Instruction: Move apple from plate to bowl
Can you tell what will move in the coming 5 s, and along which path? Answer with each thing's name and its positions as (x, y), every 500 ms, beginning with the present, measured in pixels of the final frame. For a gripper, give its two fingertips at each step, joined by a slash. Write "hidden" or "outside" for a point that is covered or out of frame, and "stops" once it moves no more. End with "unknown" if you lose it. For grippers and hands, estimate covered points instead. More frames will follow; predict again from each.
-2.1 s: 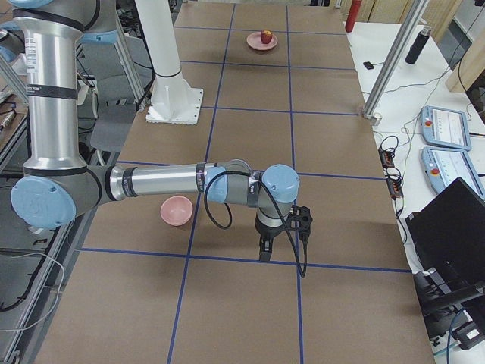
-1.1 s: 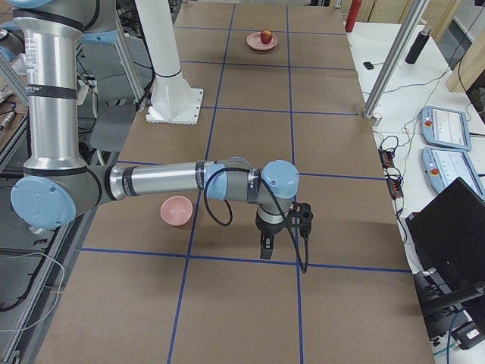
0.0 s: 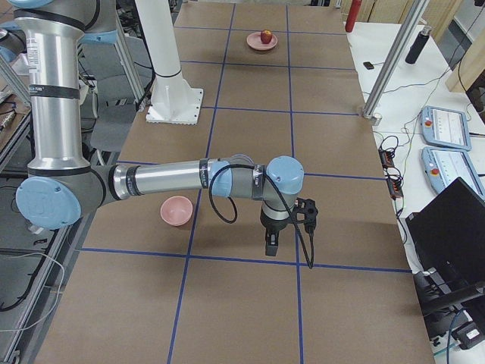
robot's right gripper: (269, 226)/(269, 253) (269, 221)/(268, 248) (265, 212)/(265, 239) (236, 219)/(237, 246) (206, 217)/(206, 243) (192, 204)/(196, 229) (183, 202)/(189, 225) (180, 209)/(185, 231) (179, 211)/(185, 234) (179, 209)/(185, 231) (180, 212)/(184, 225)

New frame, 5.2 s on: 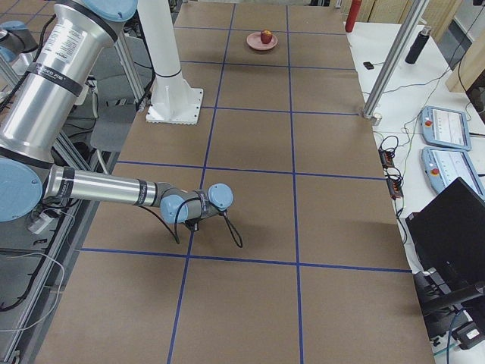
pink bowl: hidden hidden (240, 165) hidden hidden hidden (280, 102) stops
robot's left gripper: outside outside outside outside outside outside outside outside outside outside outside/(272, 4)
robot's right gripper: (181, 216)/(182, 220) (187, 206)/(188, 207) (223, 189)/(223, 190) (264, 163)/(264, 164) (293, 122)/(293, 123) (291, 111)/(291, 112) (282, 110)/(282, 110) (277, 110)/(277, 110) (278, 106)/(279, 112) (293, 97)/(293, 111) (302, 99)/(300, 114)

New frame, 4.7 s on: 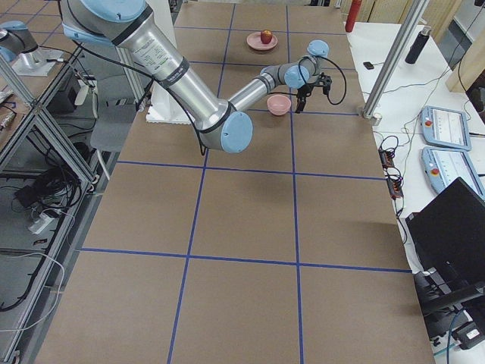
red apple: (266, 36) (266, 36) (266, 36) (266, 36) (266, 36) (266, 36) (265, 36) (261, 32) (267, 39) (275, 49) (280, 65)
robot's left gripper: outside (270, 6)/(272, 12) (270, 20)/(271, 27) (269, 25)/(271, 32) (267, 29)/(268, 36) (267, 32)/(268, 40) (267, 35)/(268, 42) (263, 32)/(263, 38) (268, 27)/(269, 33) (277, 44)/(280, 51) (285, 67)/(290, 74)
robot's right gripper: (298, 98)/(297, 112) (302, 101)/(301, 115) (303, 101)/(301, 116) (303, 101)/(302, 116) (303, 103)/(301, 118) (303, 103)/(301, 118) (302, 104)/(301, 119) (301, 104)/(300, 119) (300, 106)/(298, 121) (298, 113)/(297, 128) (302, 125)/(302, 142)

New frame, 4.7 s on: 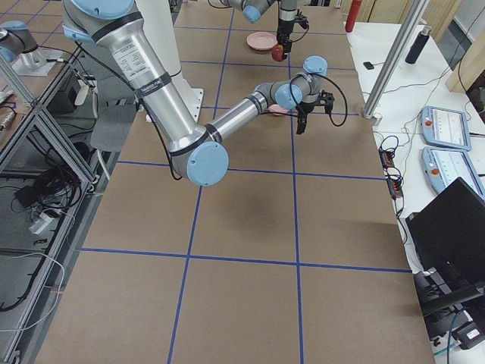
red apple: (278, 53) (280, 73) (282, 86) hidden hidden hidden hidden (279, 103) stops
robot's left gripper: (279, 53)/(284, 59) (286, 76)/(291, 83) (279, 91)/(284, 99) (278, 97)/(283, 105) (279, 98)/(283, 106) (282, 89)/(287, 97) (291, 52)/(292, 61) (295, 22)/(293, 32) outside/(290, 3) outside/(282, 1) outside/(278, 2)
robot's right gripper: (299, 117)/(298, 133) (303, 129)/(304, 146) (304, 132)/(305, 149) (304, 132)/(305, 149) (304, 132)/(305, 149) (305, 134)/(305, 151) (307, 144)/(309, 162) (312, 169)/(314, 188) (304, 204)/(306, 227) (285, 228)/(282, 254) (279, 233)/(274, 259)

